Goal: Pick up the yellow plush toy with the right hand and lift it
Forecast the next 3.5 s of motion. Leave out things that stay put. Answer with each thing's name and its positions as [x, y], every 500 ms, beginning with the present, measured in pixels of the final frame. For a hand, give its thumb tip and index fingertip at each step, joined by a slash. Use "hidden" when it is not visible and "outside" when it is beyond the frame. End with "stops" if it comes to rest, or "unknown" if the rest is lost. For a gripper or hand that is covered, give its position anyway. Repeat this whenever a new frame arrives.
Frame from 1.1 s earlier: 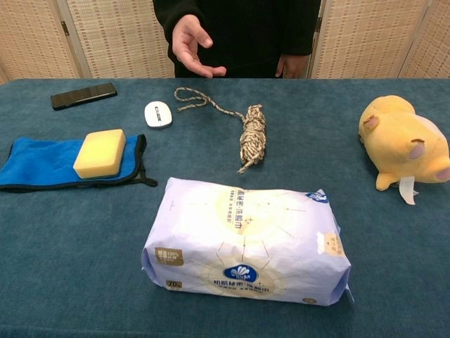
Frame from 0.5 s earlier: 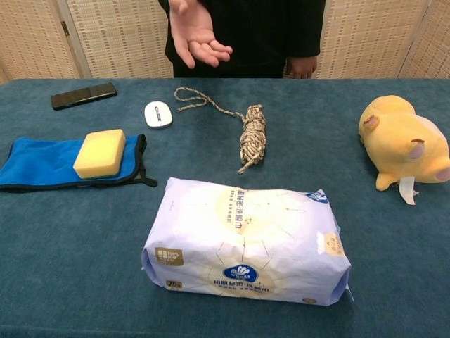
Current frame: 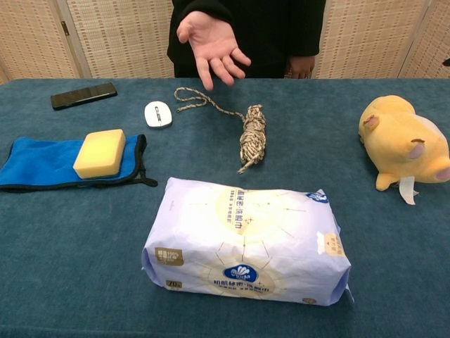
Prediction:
yellow plush toy: [404, 141] [404, 141] [398, 139] [408, 94] [375, 39] [276, 24] [247, 30] [237, 35]
black robot hand: [449, 116]/[443, 63] [428, 153]/[412, 97] [408, 154]/[397, 107] [427, 106]/[420, 61] [387, 47]/[390, 5] [282, 25]/[290, 0] [271, 40]/[284, 1] [337, 61]/[345, 0]
human hand on the left: [182, 39]/[210, 89] [177, 44]/[219, 94] [169, 48]/[210, 98] [178, 51]/[217, 101] [186, 52]/[226, 99] [196, 37]/[234, 87] [205, 3]/[230, 71] [191, 4]/[227, 83]

